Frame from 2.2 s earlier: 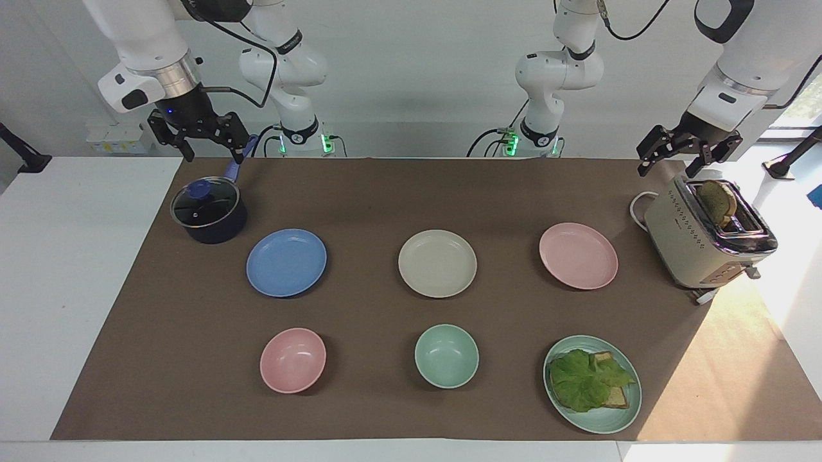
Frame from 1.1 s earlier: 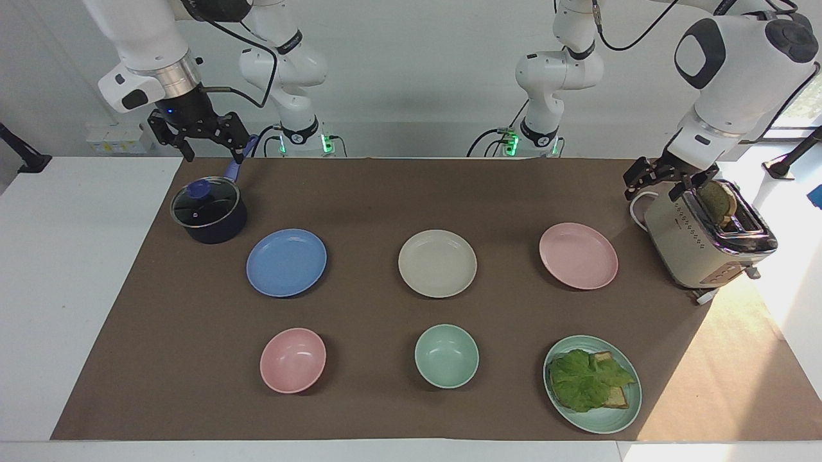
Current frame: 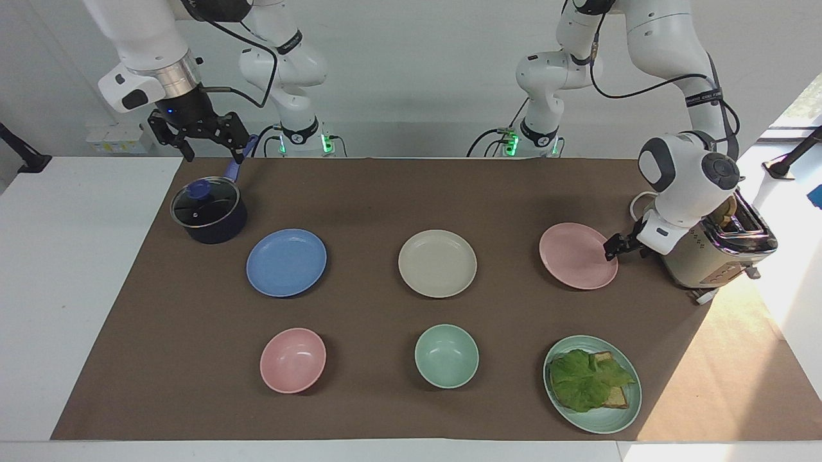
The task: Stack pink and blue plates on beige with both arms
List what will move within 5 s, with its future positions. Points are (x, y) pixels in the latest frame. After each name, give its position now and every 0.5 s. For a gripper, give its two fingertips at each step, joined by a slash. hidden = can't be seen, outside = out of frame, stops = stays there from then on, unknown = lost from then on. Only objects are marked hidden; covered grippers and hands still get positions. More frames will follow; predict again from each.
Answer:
pink plate: (578, 255) (578, 255) (577, 254) (574, 247) (556, 234) (491, 241) (451, 258) (439, 262) stops
robot's left gripper: (611, 257)/(643, 254) (600, 249)/(630, 245) (607, 246)/(614, 245) (609, 238)/(611, 238) (599, 222)/(600, 222) (524, 220)/(525, 220) (480, 237)/(482, 236) (480, 248)/(502, 237) (547, 263)/(579, 252) (616, 254)/(654, 249) (658, 216)/(703, 212)

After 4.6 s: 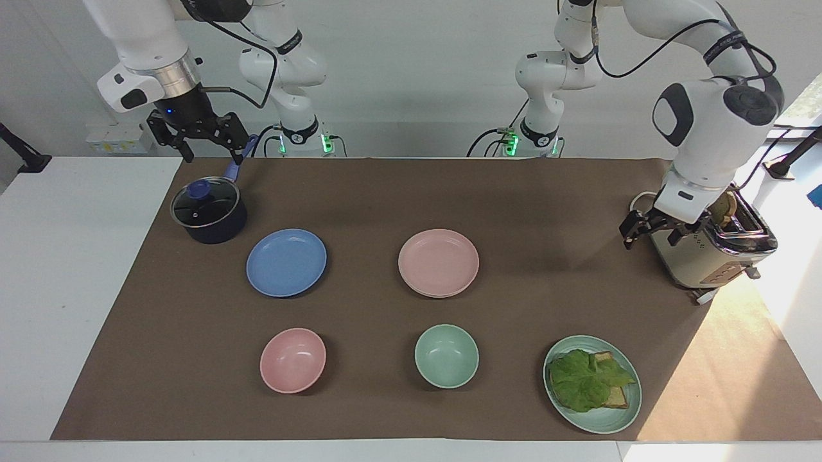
blue plate: (286, 262) (286, 262) (286, 262) (286, 262) (286, 262) (286, 262) (288, 263) (321, 256) (385, 251) (429, 254) (439, 257)
robot's left gripper: (631, 246)/(672, 241) (659, 212)/(704, 208) (659, 199)/(705, 197) (659, 200)/(705, 198) (658, 200)/(704, 198) (658, 199)/(704, 197) (658, 199)/(704, 197) (653, 198)/(698, 195) stops
robot's right gripper: (192, 159)/(238, 161) (191, 177)/(235, 180) (203, 229)/(243, 230) (219, 262)/(254, 259) (228, 270)/(259, 266) (235, 271)/(258, 267) (252, 268)/(254, 268) (267, 261)/(269, 261) (350, 251)/(352, 251) (395, 256)/(397, 255) (399, 258)/(404, 257)

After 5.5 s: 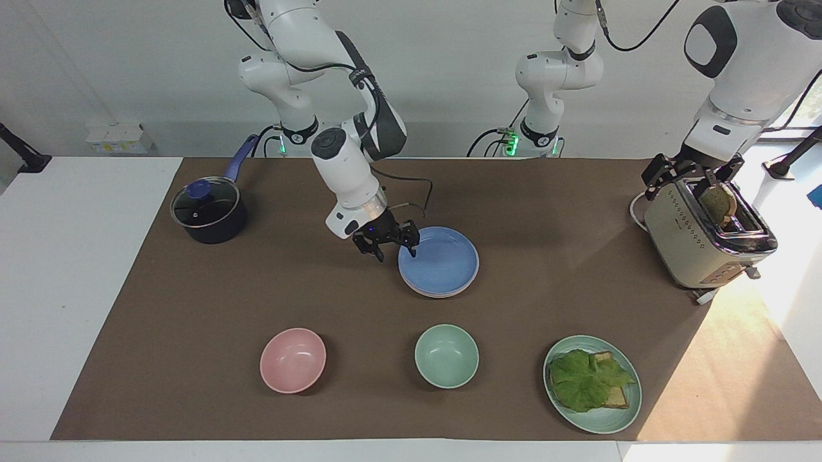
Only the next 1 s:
robot's right gripper: (381, 259)/(411, 255) (281, 239)/(320, 239) (207, 188)/(249, 193)

